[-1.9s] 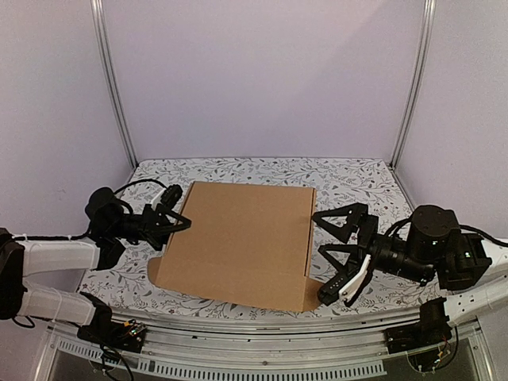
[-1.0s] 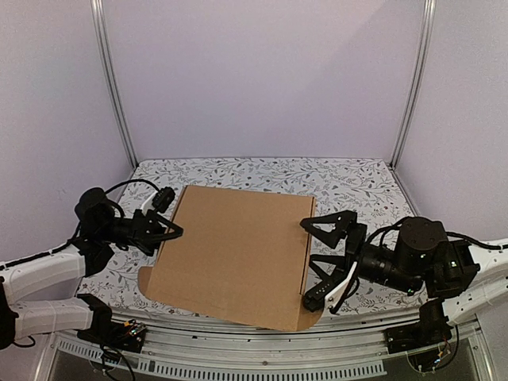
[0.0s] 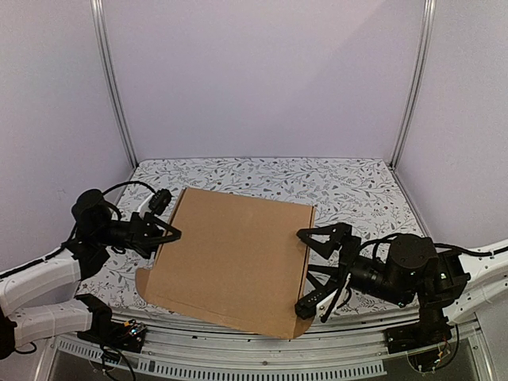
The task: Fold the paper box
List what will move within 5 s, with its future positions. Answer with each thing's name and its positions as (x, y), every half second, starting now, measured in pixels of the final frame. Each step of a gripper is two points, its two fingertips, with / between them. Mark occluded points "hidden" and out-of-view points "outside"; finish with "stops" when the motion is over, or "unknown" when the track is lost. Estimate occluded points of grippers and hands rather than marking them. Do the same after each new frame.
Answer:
brown cardboard box: (230, 260) (230, 262) (231, 262) (235, 257) (238, 253) (267, 236) (284, 241) (278, 227) (264, 224) (252, 225) (244, 228)
robot's left gripper: (188, 247)/(180, 236) (187, 248)/(178, 237) (188, 247)/(180, 237) (191, 249)/(182, 235) (187, 245)/(179, 228) (165, 230)/(174, 223) (160, 228)/(172, 224) (164, 231)/(174, 226) (164, 222)/(175, 216) (167, 217)/(176, 213) (172, 214)/(174, 213)
robot's right gripper: (301, 267)/(298, 232) (300, 267)/(299, 234) (300, 266)/(299, 242) (301, 265)/(300, 241) (302, 266)/(302, 241) (309, 260)/(313, 229) (306, 259)/(313, 227) (308, 241)/(319, 212) (309, 234)/(318, 208) (306, 234)/(312, 210) (298, 237)/(304, 215)

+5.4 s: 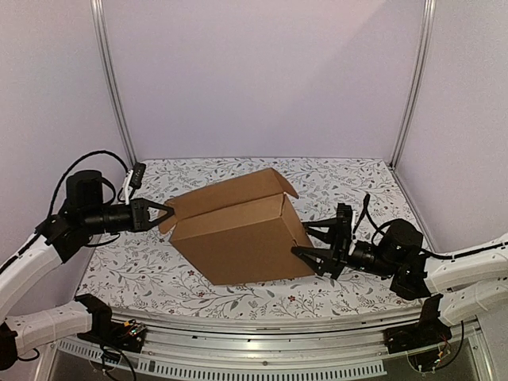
brown cardboard box: (240, 232) (237, 242) (240, 244) (244, 244) (248, 241) (245, 242) (245, 242) (246, 242) (242, 244) (238, 246) (237, 246)
robot's left gripper: (173, 211)/(173, 211) (180, 215)/(180, 215) (188, 213)/(189, 213) (193, 213)/(193, 213) (198, 211)/(199, 211) (196, 211)/(196, 211) (196, 212)/(196, 212) (197, 211)/(198, 211) (191, 216)/(194, 216) (183, 227)/(190, 227) (168, 233)/(177, 234)
robot's right gripper: (293, 247)/(301, 225) (284, 263)/(293, 243) (283, 271)/(292, 253) (282, 273)/(293, 252) (284, 269)/(297, 245) (286, 269)/(295, 249) (286, 269)/(295, 250) (286, 269)/(295, 250) (285, 270)/(294, 251) (282, 269)/(291, 250) (281, 268)/(290, 248)

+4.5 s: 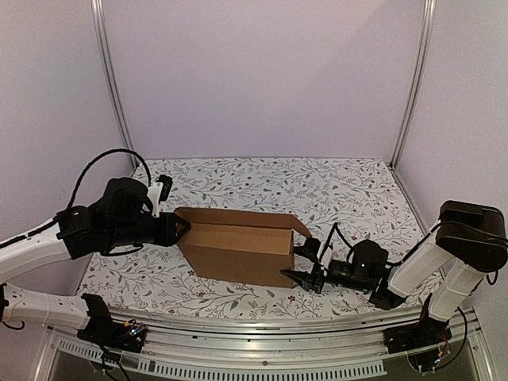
brown cardboard box: (238, 246) (236, 246) (236, 245) (236, 245) (236, 245) (236, 245) (237, 245) (238, 244) (237, 242) (236, 235) (235, 233)
robot's left gripper: (182, 227)/(190, 228) (167, 233)/(176, 234) (165, 223)/(175, 224) (173, 224)/(175, 224) (178, 223)/(178, 223) (178, 224)/(178, 224) (180, 226)/(180, 226) (179, 225)/(179, 225) (179, 224)/(179, 224) stops
robot's right gripper: (282, 269)/(291, 250) (281, 268)/(290, 248) (281, 269)/(289, 250) (280, 270)/(289, 250) (280, 270)/(289, 250) (280, 270)/(289, 250) (280, 269)/(289, 250) (283, 266)/(298, 236) (302, 242)/(321, 210) (306, 243)/(326, 213) (298, 230)/(321, 202)

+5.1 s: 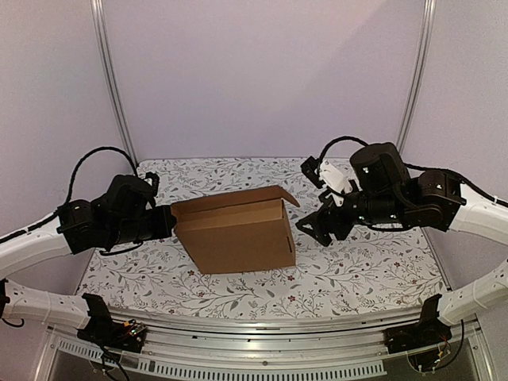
brown cardboard box: (235, 233) (235, 233) (236, 233) (241, 233) (252, 235) (259, 237) (261, 237) (261, 237) (264, 237) (267, 237) (272, 237)
robot's left gripper: (175, 222)/(175, 222) (175, 222)/(175, 222) (176, 220)/(177, 220) (184, 217)/(184, 217) (196, 220)/(196, 220) (205, 223)/(205, 223) (205, 223)/(205, 223) (206, 224)/(206, 224) (207, 224)/(207, 224) (211, 223)/(211, 223) (214, 224)/(214, 224)
robot's right gripper: (297, 226)/(319, 200) (291, 212)/(304, 198) (293, 207)/(298, 202) (298, 205)/(298, 205) (306, 213)/(306, 213) (309, 217)/(319, 212) (325, 215)/(338, 206) (317, 213)/(328, 206) (320, 214)/(320, 214) (324, 217)/(324, 217) (328, 219)/(328, 219)

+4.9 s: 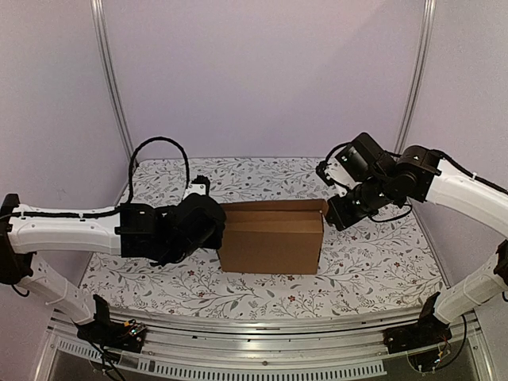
brown cardboard box: (271, 237) (275, 237) (276, 238) (276, 238) (278, 239) (280, 240) (283, 240) (285, 241) (286, 243) (286, 246) (286, 251)
robot's left gripper: (213, 224)/(213, 224) (218, 226)/(218, 226) (219, 226)/(220, 226) (221, 226)/(222, 227) (223, 226)/(223, 226) (225, 227)/(226, 227) (228, 228)/(228, 228) (230, 228)/(231, 228) (231, 229)/(232, 229) (226, 236)/(246, 240) (223, 247)/(244, 253)
robot's right gripper: (328, 219)/(328, 219) (330, 222)/(330, 222) (330, 222)/(330, 222) (330, 221)/(330, 221) (330, 226)/(330, 226) (329, 227)/(338, 227) (337, 198)/(348, 197) (318, 184)/(318, 184) (311, 211)/(311, 211) stops

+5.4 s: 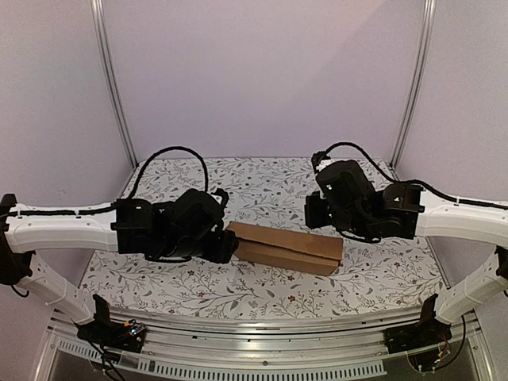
brown cardboard box: (285, 248) (288, 244) (290, 234) (290, 235) (289, 236) (288, 236) (288, 237) (288, 237) (292, 240) stops
robot's left gripper: (215, 239)/(237, 244) (224, 224)/(244, 229) (234, 217)/(254, 222) (228, 218)/(247, 223) (209, 202)/(227, 205) (229, 178)/(242, 179) (244, 203)/(244, 203) (242, 202)/(242, 202) (252, 204)/(252, 204) (262, 208)/(262, 208) (260, 211)/(260, 211)
robot's right gripper: (309, 201)/(309, 201) (305, 182)/(305, 182) (309, 186)/(310, 185) (295, 189)/(295, 189) (280, 201)/(280, 201) (281, 207)/(281, 207) (281, 208)/(281, 208) (280, 209)/(280, 209) (304, 201)/(304, 201) (340, 205)/(340, 205) (344, 227)/(344, 227)

